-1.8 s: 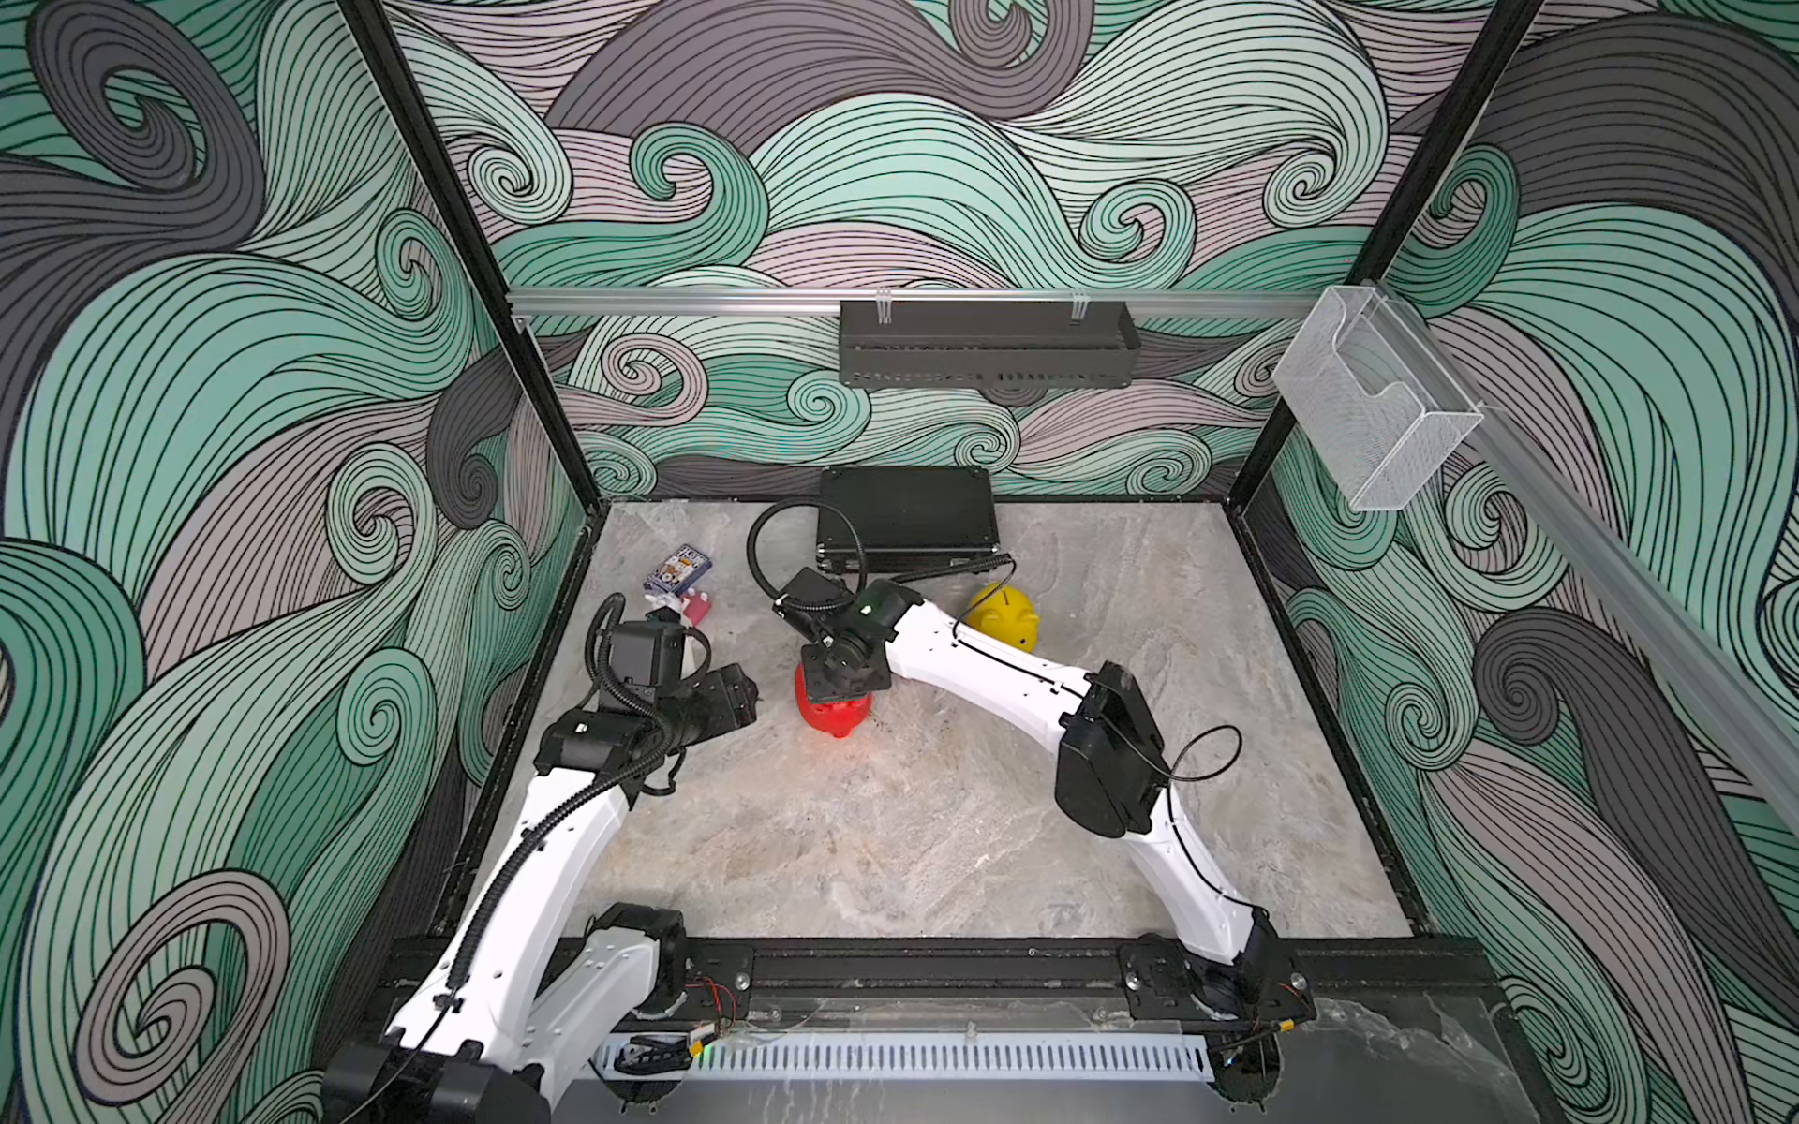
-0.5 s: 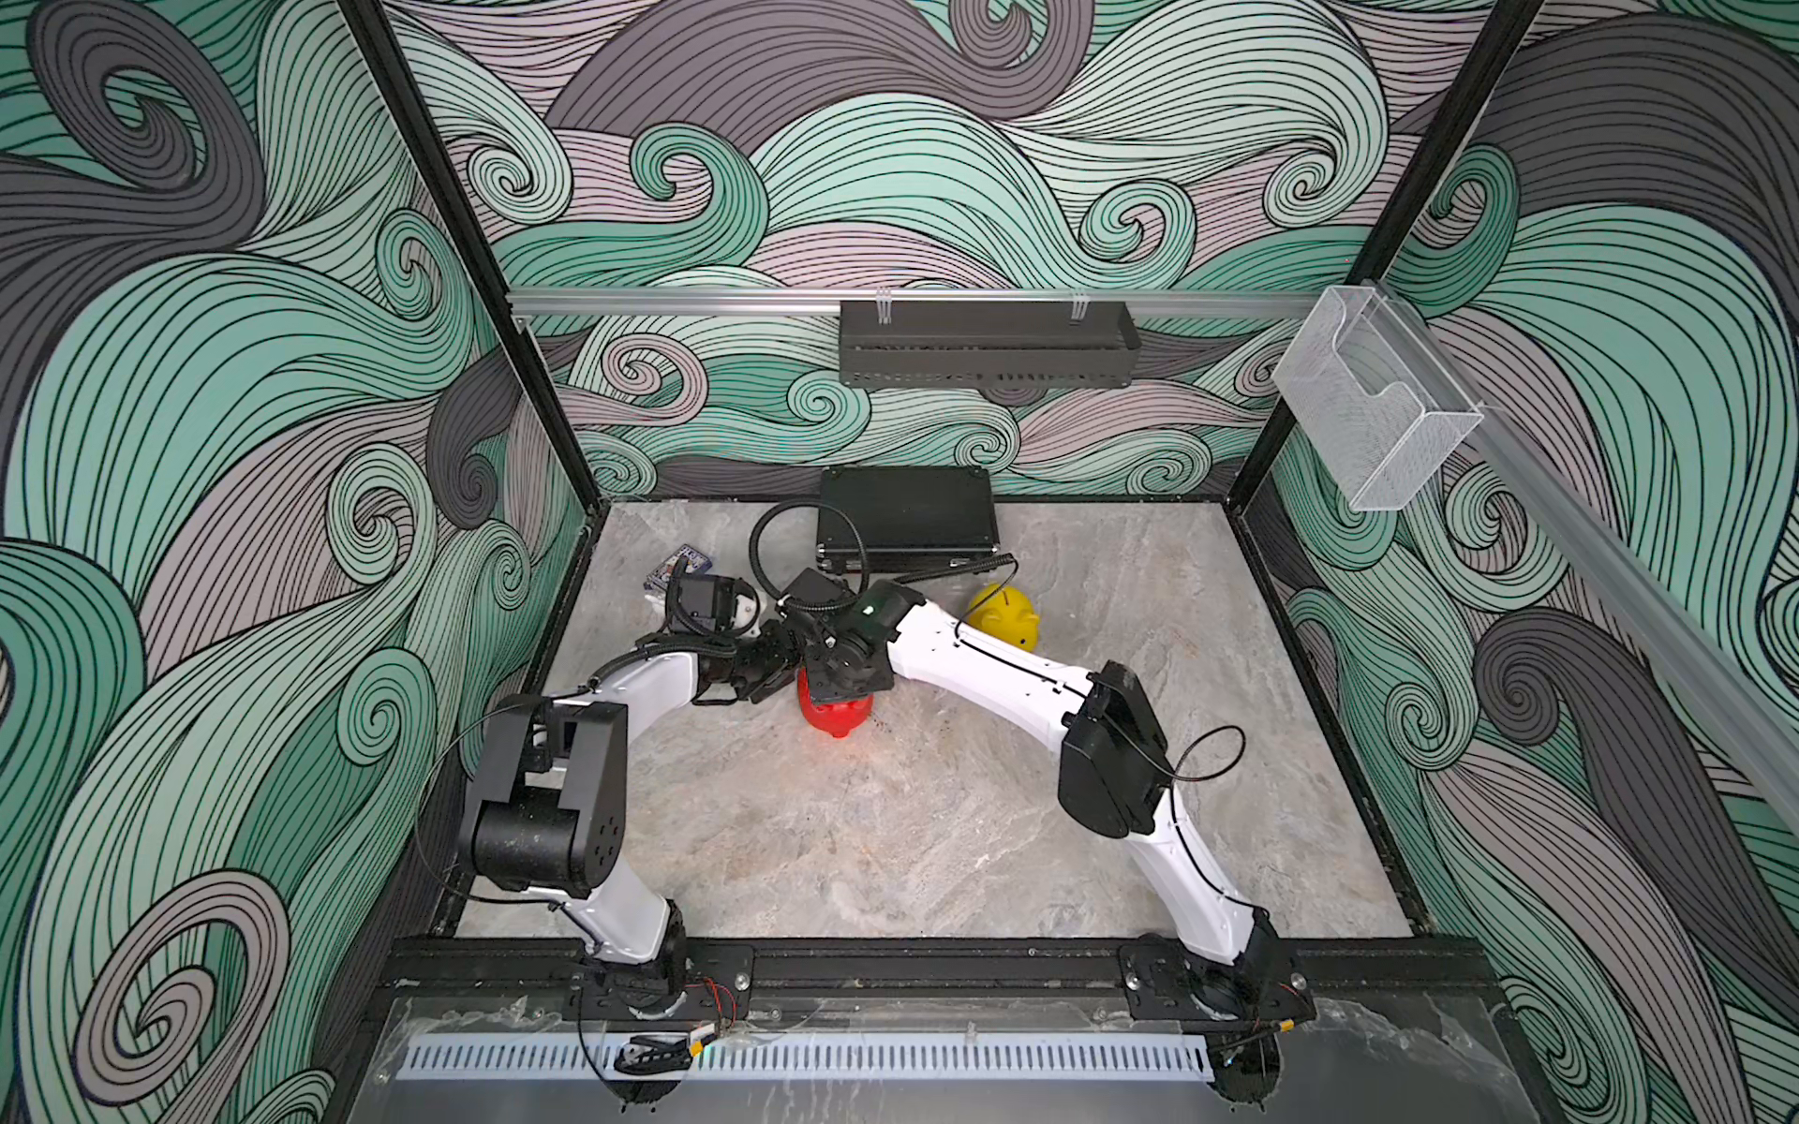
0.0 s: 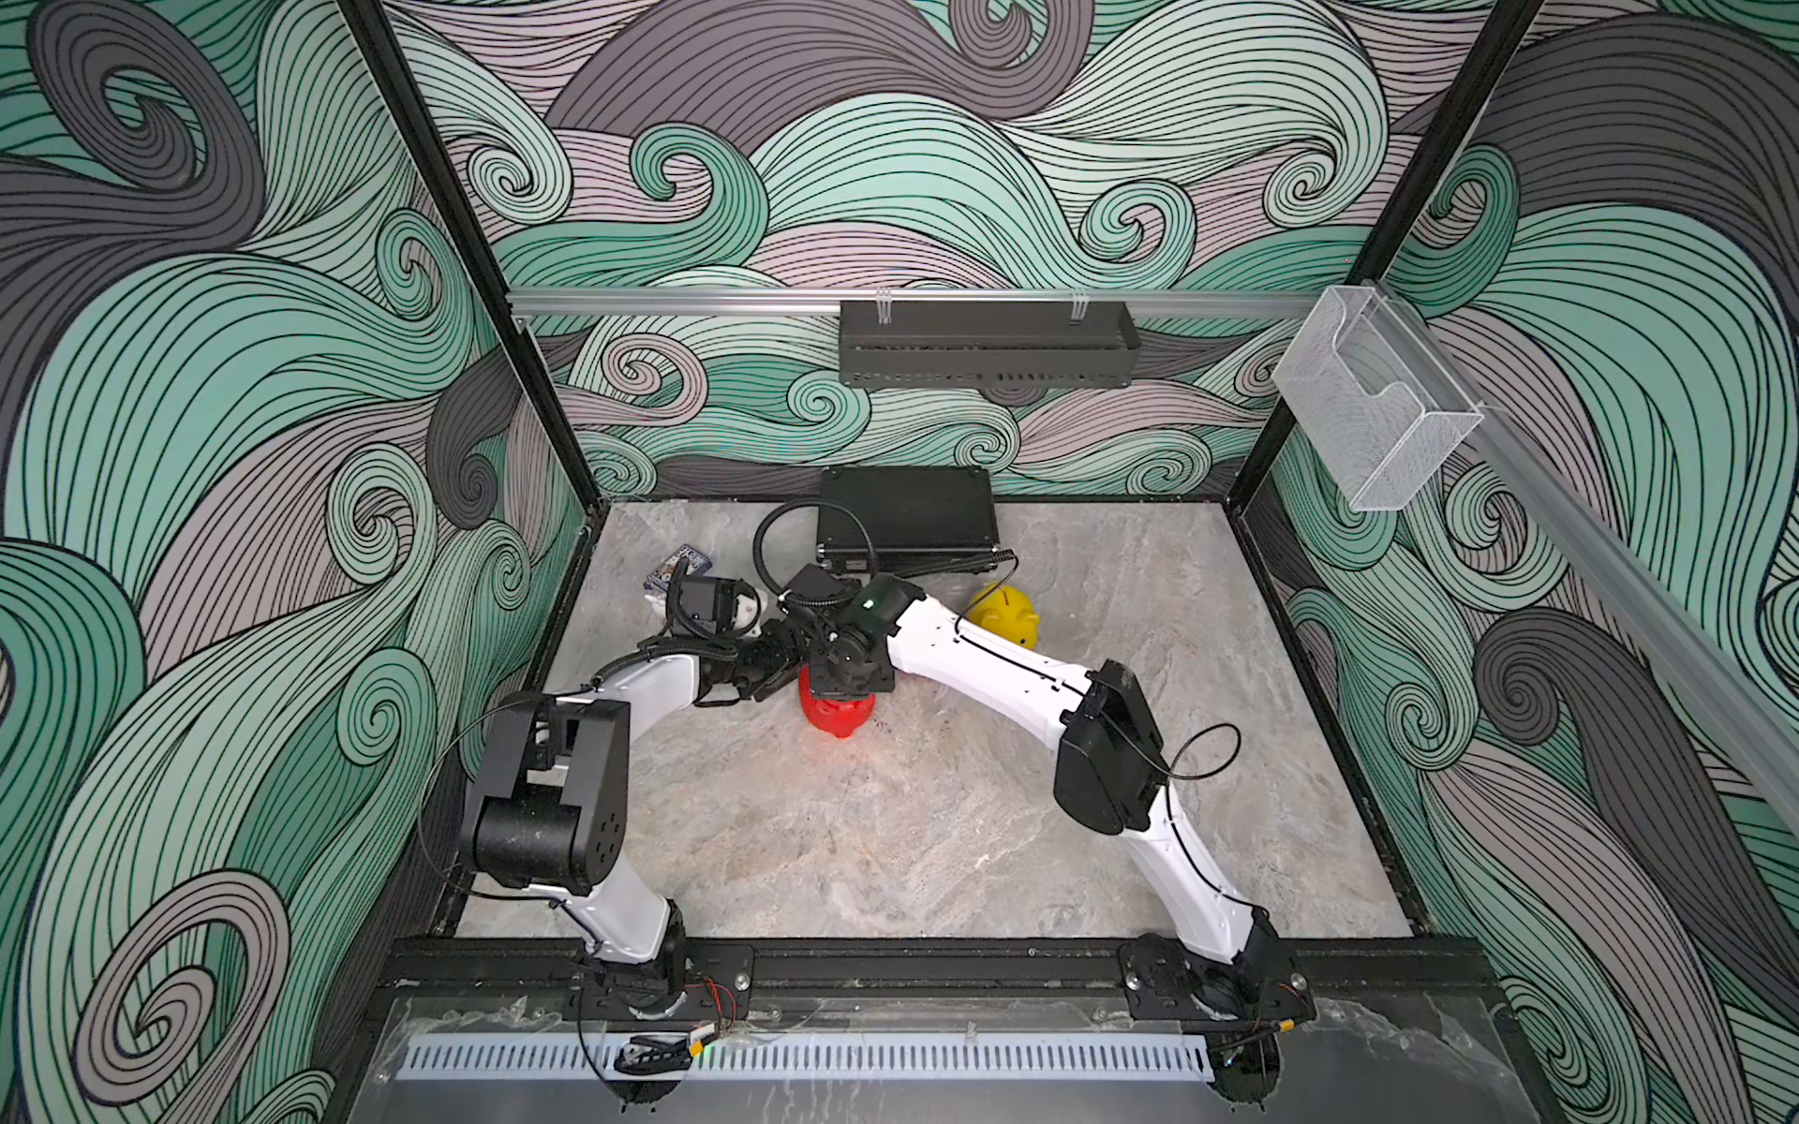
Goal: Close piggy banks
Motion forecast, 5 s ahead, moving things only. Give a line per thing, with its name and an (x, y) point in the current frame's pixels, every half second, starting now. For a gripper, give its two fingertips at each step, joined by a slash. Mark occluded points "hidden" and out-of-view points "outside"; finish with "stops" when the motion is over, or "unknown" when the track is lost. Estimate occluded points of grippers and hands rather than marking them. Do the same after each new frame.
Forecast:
yellow piggy bank: (1003, 624) (1003, 624) (1003, 624) (1003, 624) (1003, 624) (1003, 624) hidden hidden (1003, 624) (1008, 634) (1019, 660)
robot's left gripper: (798, 674)/(828, 650) (797, 677)/(827, 652) (797, 678)/(826, 653) (793, 679)/(824, 653) (789, 681)/(822, 654) (771, 682)/(811, 654) (737, 663)/(785, 644) (714, 690)/(771, 682) (704, 702)/(763, 694) stops
robot's right gripper: (843, 685)/(845, 684) (846, 686)/(847, 687) (844, 688)/(845, 689) (843, 688)/(845, 688) (841, 679)/(853, 684) (854, 645)/(880, 650) (959, 622)/(1006, 614) (1016, 572)/(1069, 568) (1009, 583)/(1051, 581) (989, 585)/(1028, 584) (982, 586)/(1018, 584)

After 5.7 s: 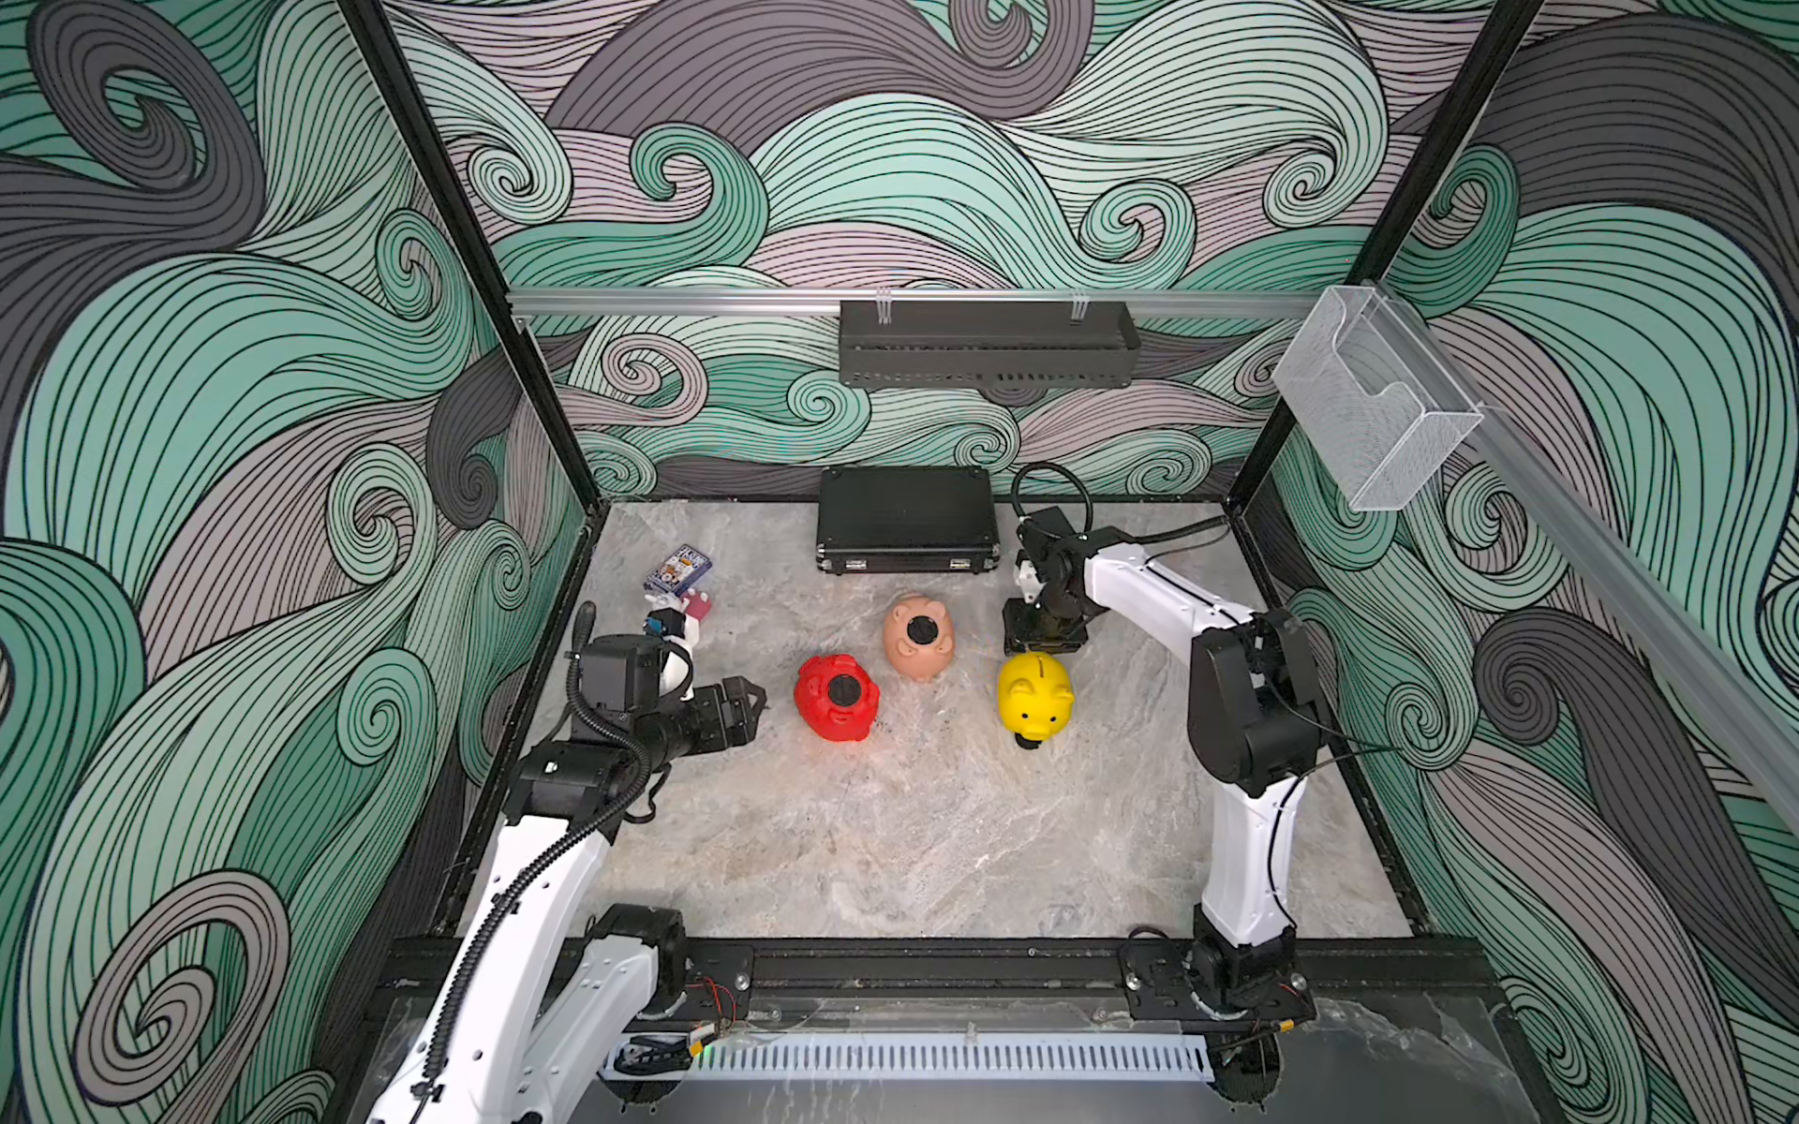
yellow piggy bank: (1034, 697) (1029, 728) (1026, 733) (1026, 733) (1026, 733) (1026, 733) (1030, 731) (1029, 722) (1023, 714) (1018, 705) (1001, 703)
black round plug: (1026, 736) (1023, 767) stops
robot's left gripper: (703, 705)/(762, 695) (705, 705)/(764, 696) (719, 704)/(774, 695) (827, 687)/(870, 678) (977, 702)/(1026, 702) (993, 732)/(1034, 735) (1003, 730)/(1032, 731) (997, 726)/(1019, 722) (983, 722)/(1004, 716) (965, 719)/(988, 712) (940, 737)/(964, 730)
robot's right gripper: (1006, 651)/(1039, 651) (1000, 679)/(1032, 680) (995, 666)/(1029, 666) (1045, 663)/(1084, 667) (1079, 673)/(1107, 694) (1077, 670)/(1102, 690) (1070, 679)/(1093, 699) (1067, 687)/(1090, 706) (1063, 690)/(1085, 709) stops

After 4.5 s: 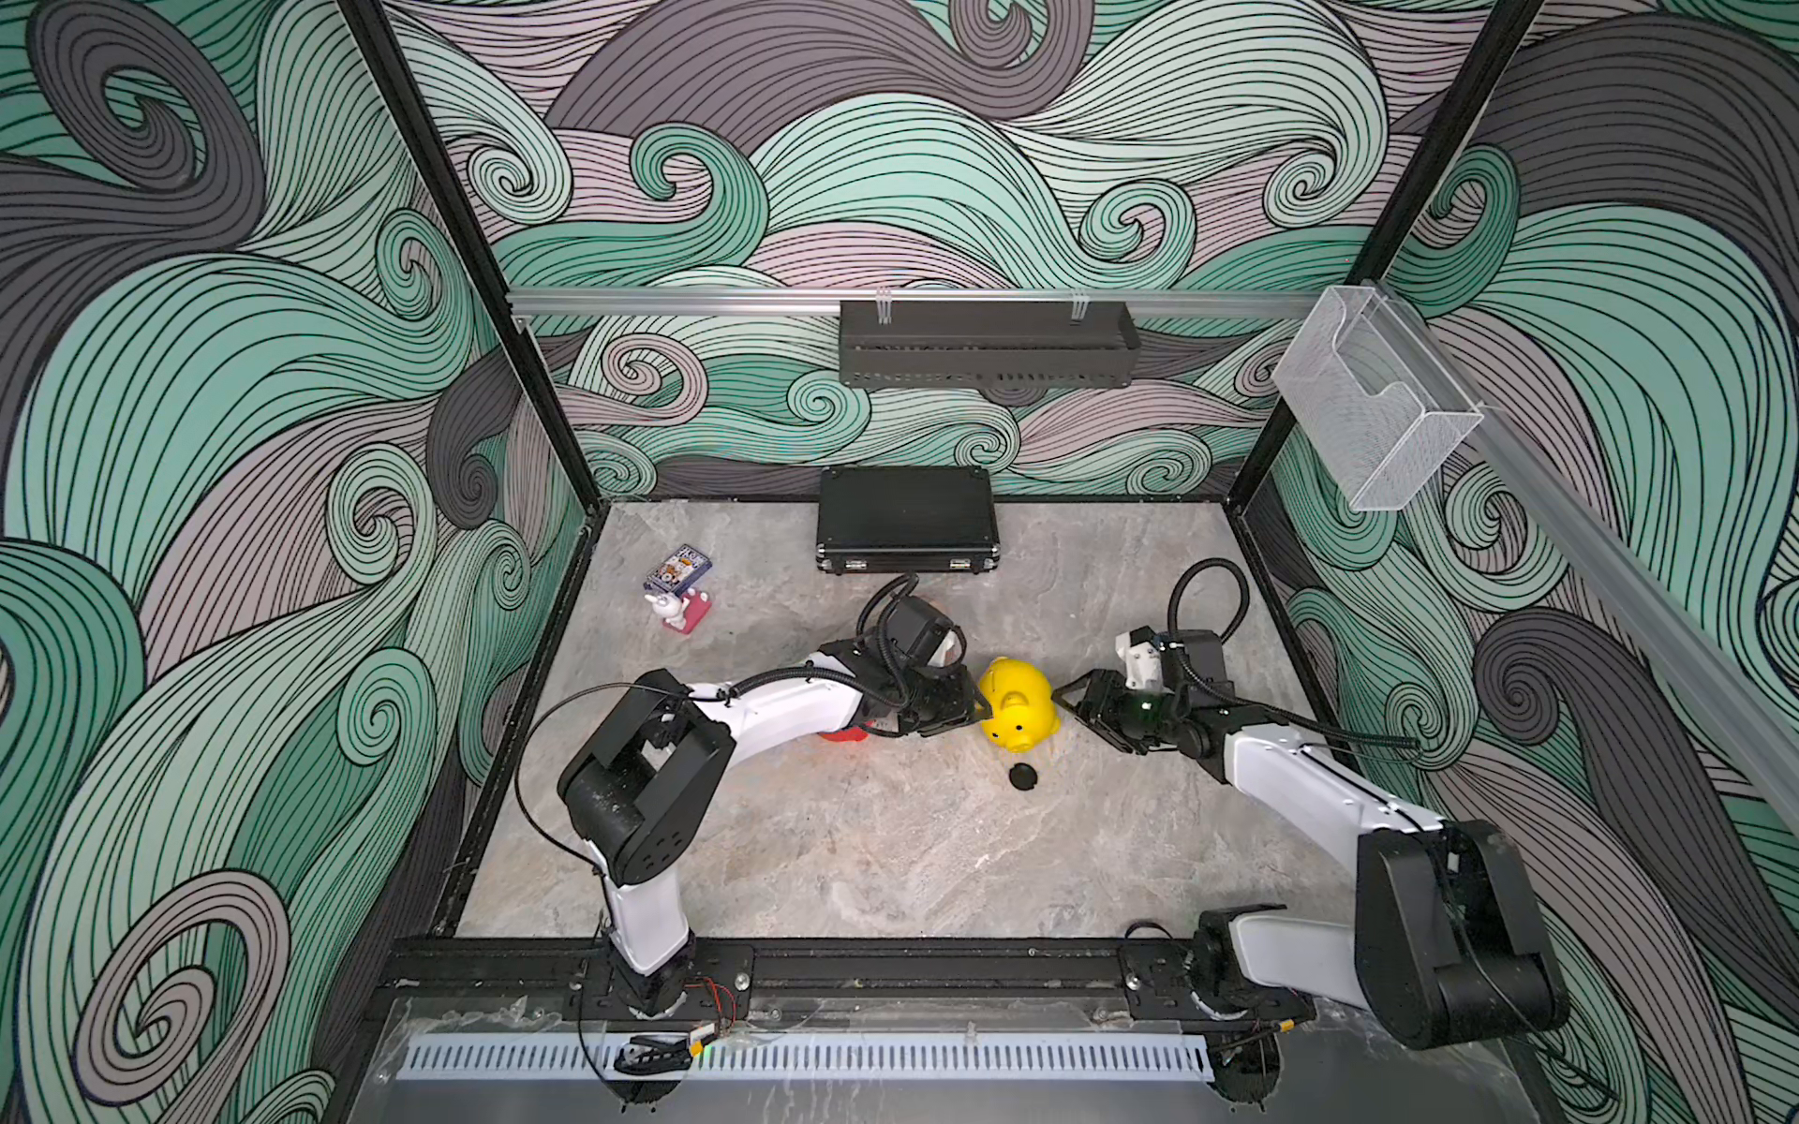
robot's left gripper: (965, 719)/(988, 712) (940, 737)/(964, 730) (934, 726)/(959, 719) (924, 722)/(951, 715) (926, 707)/(952, 701) (925, 710)/(951, 704) (924, 716)/(950, 711) (923, 719)/(950, 714) (927, 715)/(954, 710) stops
robot's right gripper: (1053, 696)/(1075, 714) (1050, 694)/(1072, 711) (1048, 692)/(1070, 708) (1037, 664)/(1058, 678) (1011, 639)/(1038, 652) (991, 641)/(1017, 653) (975, 644)/(998, 655) (976, 645)/(996, 658) stops

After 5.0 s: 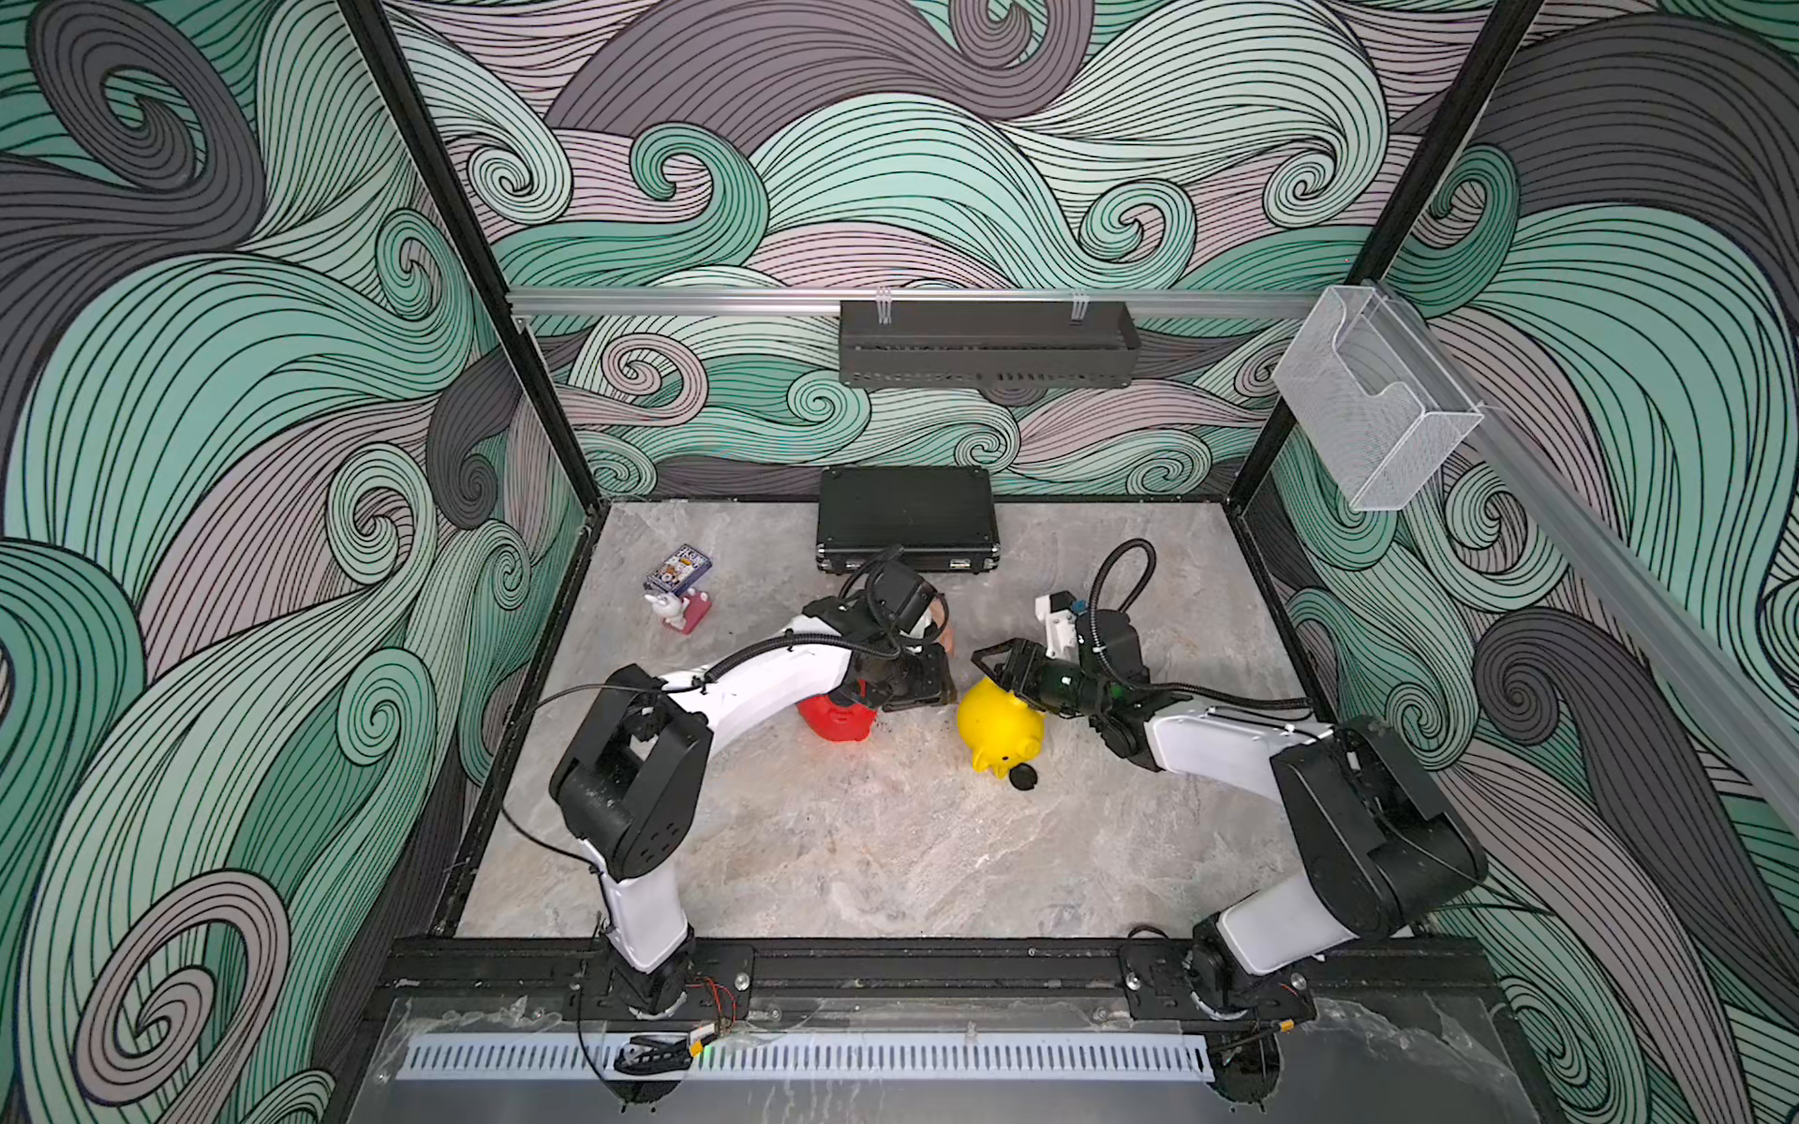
robot's left gripper: (927, 702)/(955, 698) (972, 765)/(992, 766) (964, 770)/(980, 772) (966, 769)/(973, 770) (961, 766)/(969, 767) (957, 763)/(965, 765) (948, 764)/(960, 766) (939, 762)/(955, 765) (936, 730)/(954, 732) (940, 712)/(974, 716) (943, 715)/(980, 719)
robot's right gripper: (973, 657)/(993, 670) (973, 658)/(993, 670) (973, 659)/(993, 671) (973, 654)/(991, 667) (974, 655)/(990, 669) (977, 659)/(992, 677) (977, 660)/(992, 679) (985, 647)/(1002, 663) (1015, 656)/(1041, 669) (1021, 664)/(1051, 673) (1001, 654)/(1029, 662)

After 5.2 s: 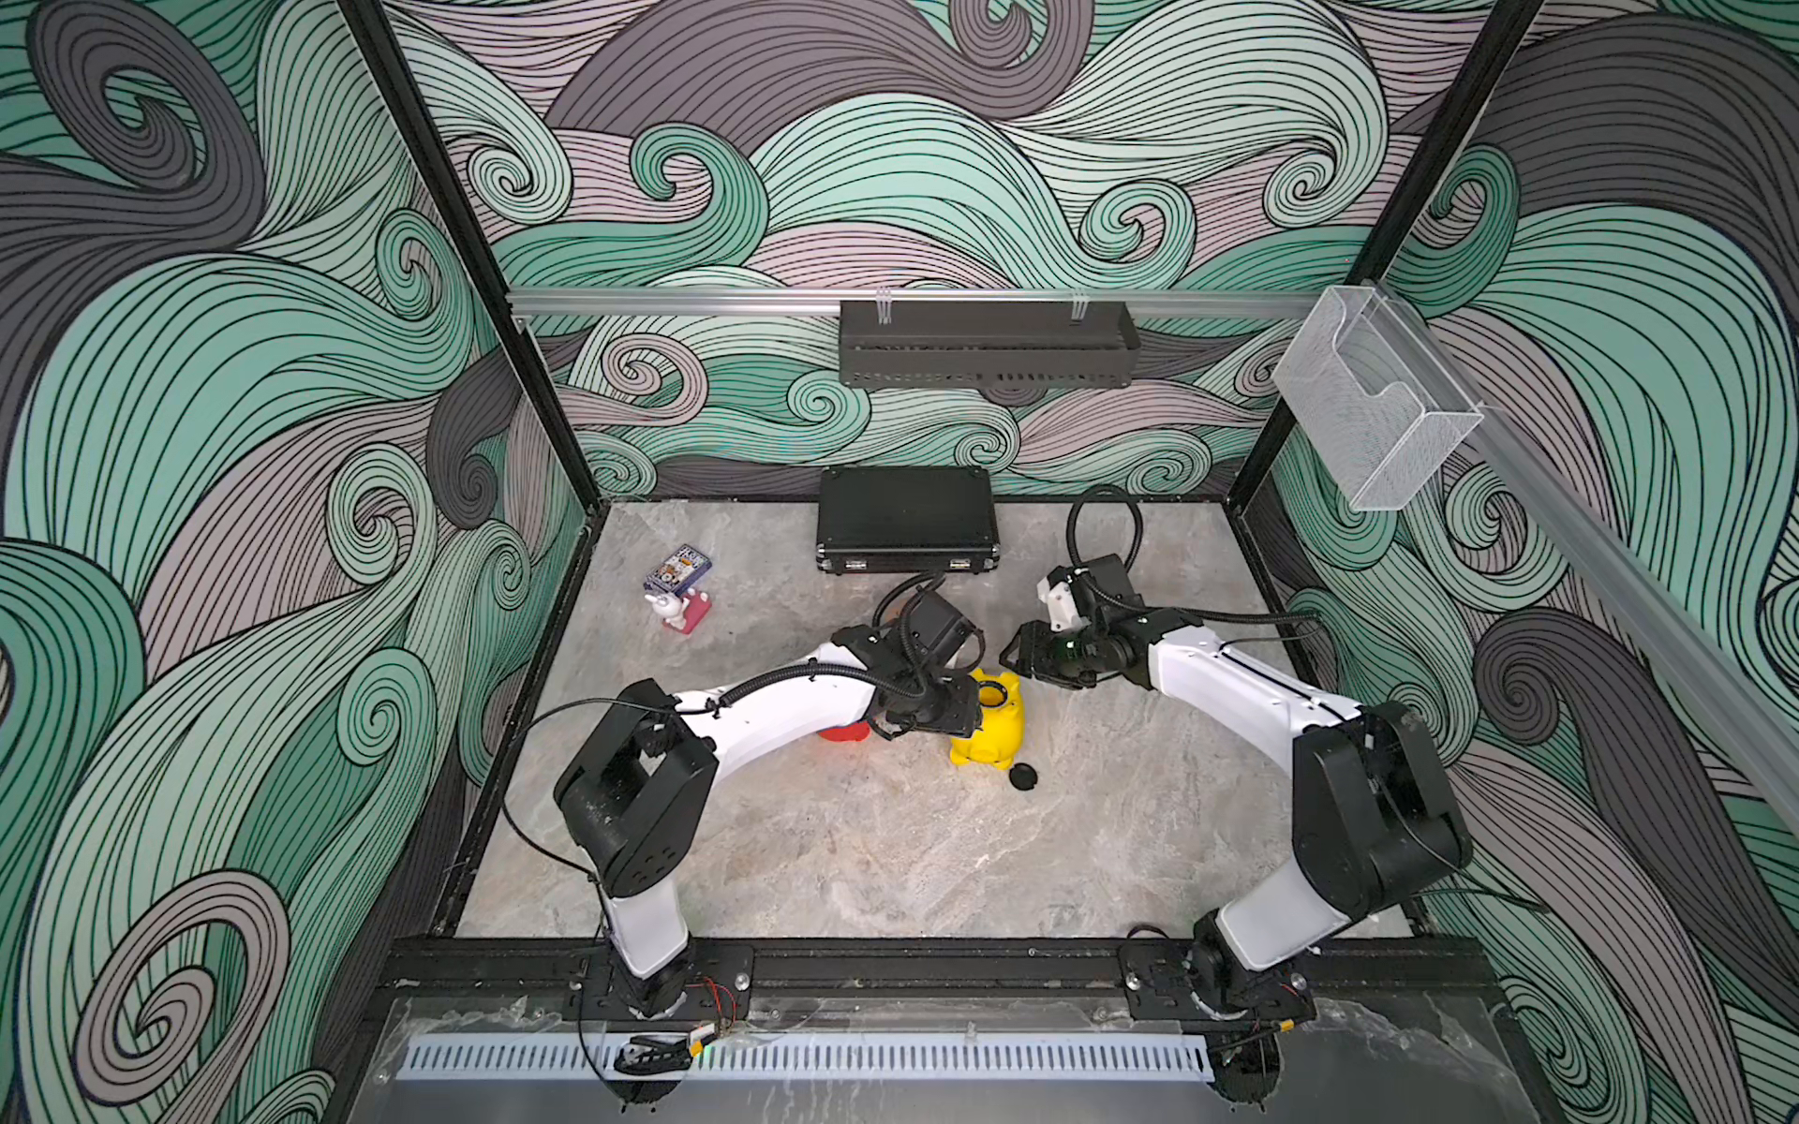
robot's left gripper: (943, 716)/(977, 720) (947, 713)/(976, 716) (933, 706)/(965, 709) (923, 723)/(969, 728) (937, 743)/(985, 750) (931, 741)/(977, 749) (916, 733)/(963, 741) (925, 748)/(969, 754) (936, 733)/(977, 740) (930, 724)/(966, 731) (918, 715)/(955, 723)
robot's right gripper: (1001, 659)/(1029, 667) (1000, 670)/(1026, 676) (1021, 683)/(1048, 689) (995, 644)/(1028, 648) (980, 652)/(1015, 651) (985, 666)/(1019, 664) (1024, 670)/(1060, 674) (1027, 667)/(1063, 673) (1017, 654)/(1047, 659) (1023, 682)/(1051, 687) (1028, 697)/(1056, 701)

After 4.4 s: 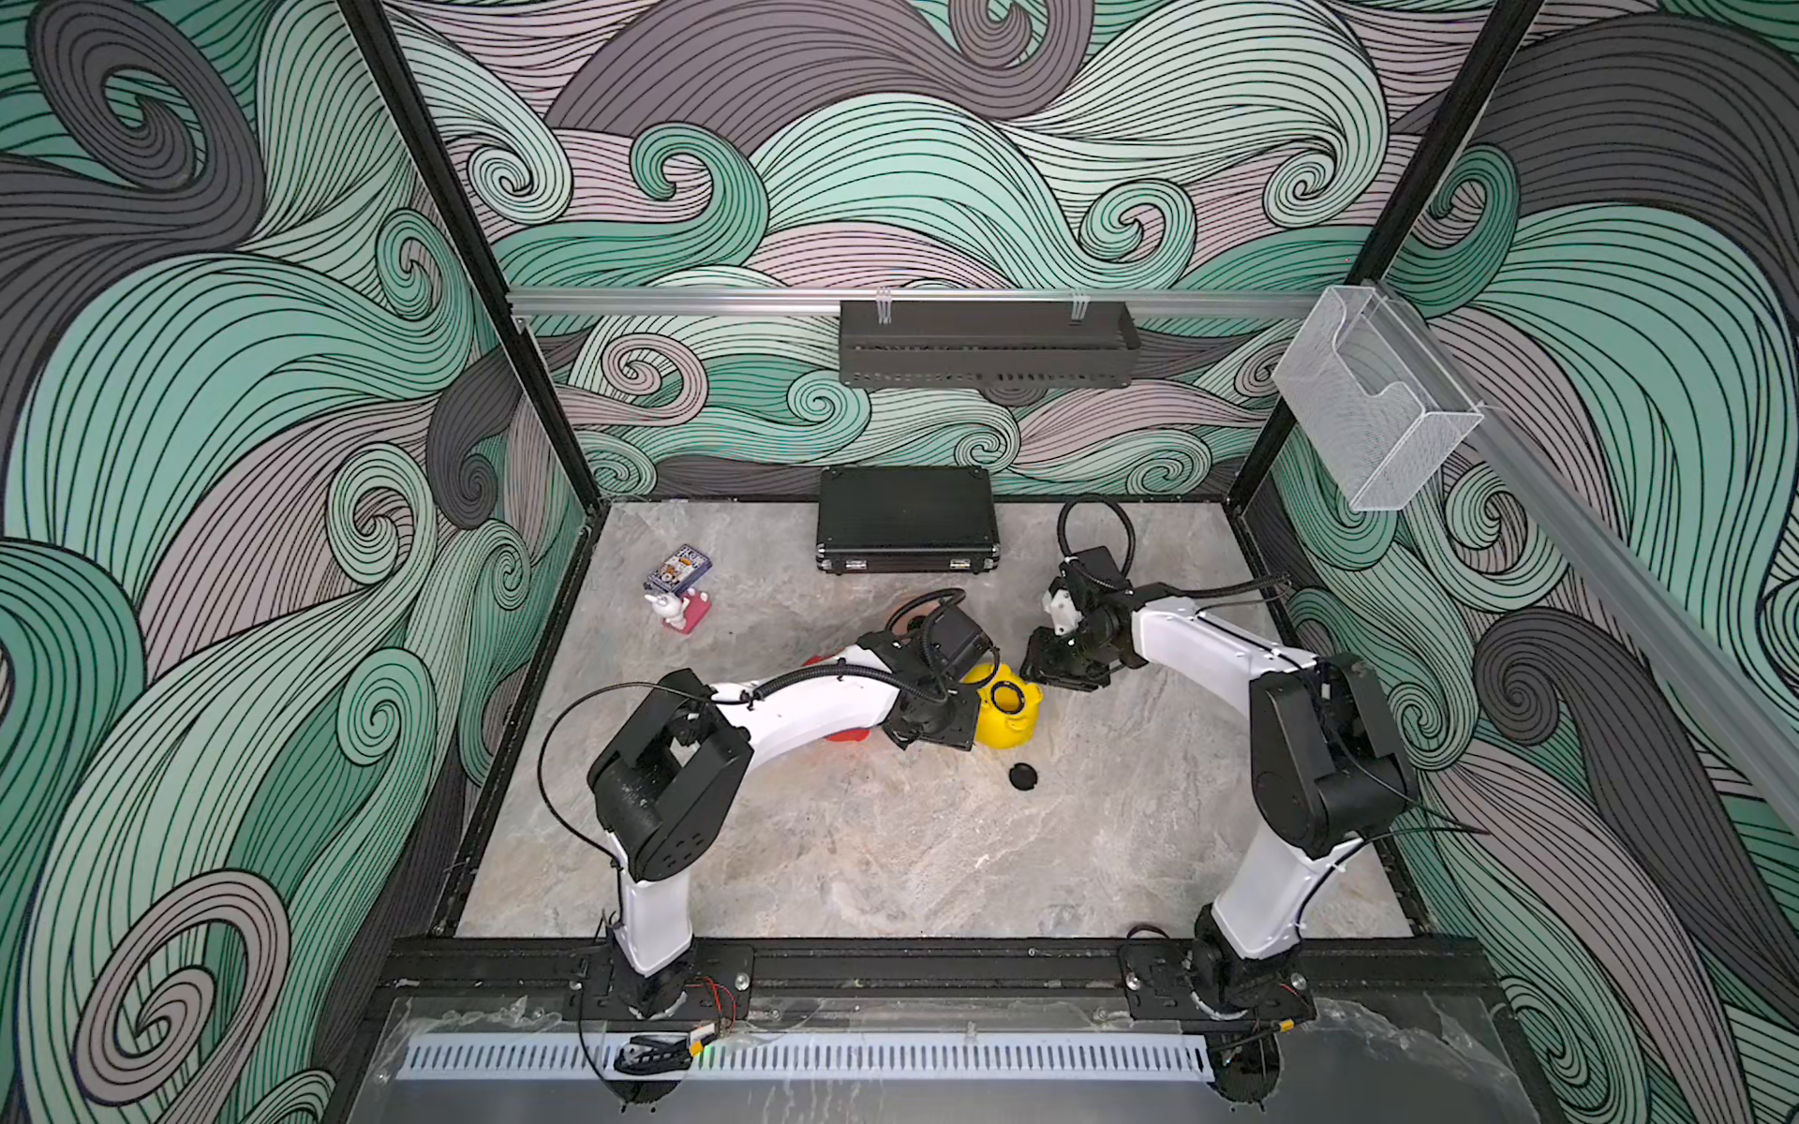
robot's left gripper: (933, 725)/(970, 732) (920, 716)/(957, 723) (916, 713)/(949, 719) (916, 714)/(947, 720) (913, 716)/(945, 722) (912, 715)/(946, 722) (903, 697)/(939, 703) (892, 690)/(929, 696) stops
robot's right gripper: (1021, 676)/(1048, 680) (1027, 695)/(1055, 700) (1027, 699)/(1055, 703) (1024, 714)/(1052, 718) (1024, 719)/(1052, 723) (1033, 711)/(1060, 714) (1046, 719)/(1068, 725) (1019, 755)/(1031, 760) (1014, 760)/(1025, 765) (1017, 764)/(1029, 768) (1052, 758)/(1067, 762)

